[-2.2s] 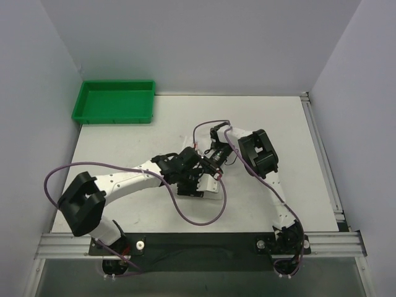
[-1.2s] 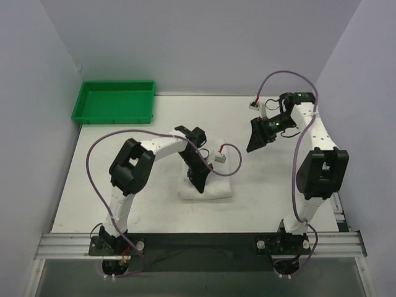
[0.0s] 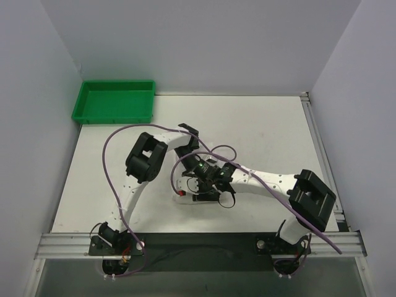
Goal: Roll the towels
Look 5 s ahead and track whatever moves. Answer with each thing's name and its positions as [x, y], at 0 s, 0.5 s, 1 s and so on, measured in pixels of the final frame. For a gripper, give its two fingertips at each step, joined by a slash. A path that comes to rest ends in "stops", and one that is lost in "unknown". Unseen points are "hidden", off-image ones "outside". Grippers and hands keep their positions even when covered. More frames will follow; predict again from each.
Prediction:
robot's left gripper: [196, 194]/[198, 194] [182, 180]/[186, 180] [145, 142]/[154, 145] [176, 164]/[178, 181] [190, 187]/[187, 198] [192, 188]/[191, 193] [192, 187]/[193, 189] [192, 187]/[193, 187] [191, 188]/[193, 188] [178, 180]/[182, 179] [133, 141]/[140, 144]
robot's right gripper: [209, 196]/[209, 190] [199, 191]/[199, 189] [201, 197]/[201, 195] [201, 193]/[202, 193] [204, 191]/[204, 191] [217, 149]/[220, 147] [245, 144]/[249, 138] [222, 189]/[221, 170] [206, 194]/[204, 180] [198, 186]/[198, 184] [195, 187]/[195, 185]

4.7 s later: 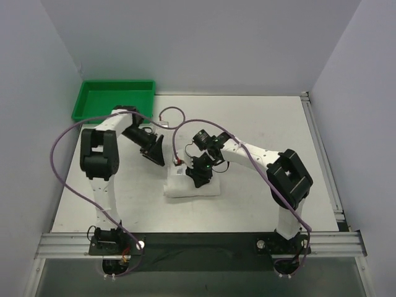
white towel: [192, 181] [189, 183] [188, 187] [189, 190] [189, 188] [187, 184] [186, 181] [187, 179] [185, 175] [185, 169] [186, 164]
robot's left gripper: [160, 164]/[165, 165] [121, 123]/[133, 134] [151, 145]/[159, 166] [175, 171]/[174, 193] [180, 183]/[178, 195] [175, 179]/[176, 189] [175, 176]/[178, 183] [176, 175]/[179, 180] [170, 164]/[177, 177] [181, 157]/[184, 177] [184, 156]/[185, 174]
robot's right gripper: [197, 187]/[197, 184] [193, 187]/[194, 185] [192, 189]/[192, 188] [192, 190]/[193, 190] [193, 186]/[194, 186] [201, 157]/[208, 157] [210, 161]/[218, 162] [201, 169]/[203, 169] [200, 167]/[200, 168] [200, 161]/[200, 161] [200, 157]/[201, 158]

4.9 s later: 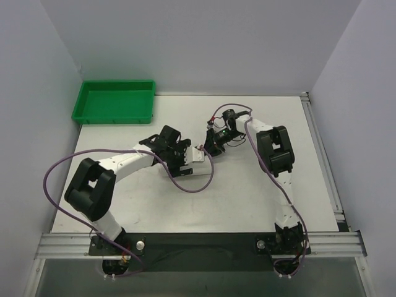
white towel: [186, 165] [189, 161] [184, 160] [164, 124] [146, 95] [135, 92] [132, 93] [133, 90] [130, 88] [129, 92] [129, 95]
robot's left gripper: [184, 156]/[184, 175] [186, 154]/[187, 170] [183, 154]/[185, 167] [162, 133]/[170, 138] [137, 93]/[148, 93] [125, 94]/[136, 93] [126, 99]/[137, 98] [125, 91]/[135, 95] [122, 83]/[127, 94] [125, 91]/[129, 102] [125, 92]/[126, 102]
robot's right gripper: [200, 158]/[201, 159] [202, 154]/[202, 154] [205, 141]/[215, 150] [222, 136]/[231, 146] [223, 139]/[232, 149] [223, 140]/[232, 150] stops

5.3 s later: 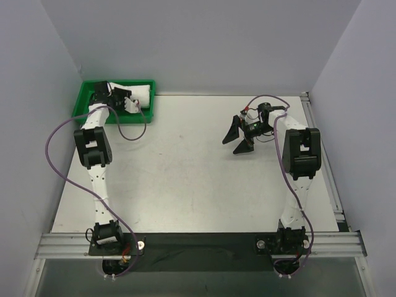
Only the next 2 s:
robot's left gripper: [127, 91]/[127, 101] [127, 88]/[127, 104] [122, 80]/[122, 98] [106, 65]/[116, 85] [118, 116]/[138, 123]
robot's right gripper: [223, 143]/[233, 153] [224, 143]/[234, 153] [226, 141]/[236, 151] [238, 130]/[248, 138] [258, 140]/[272, 144]

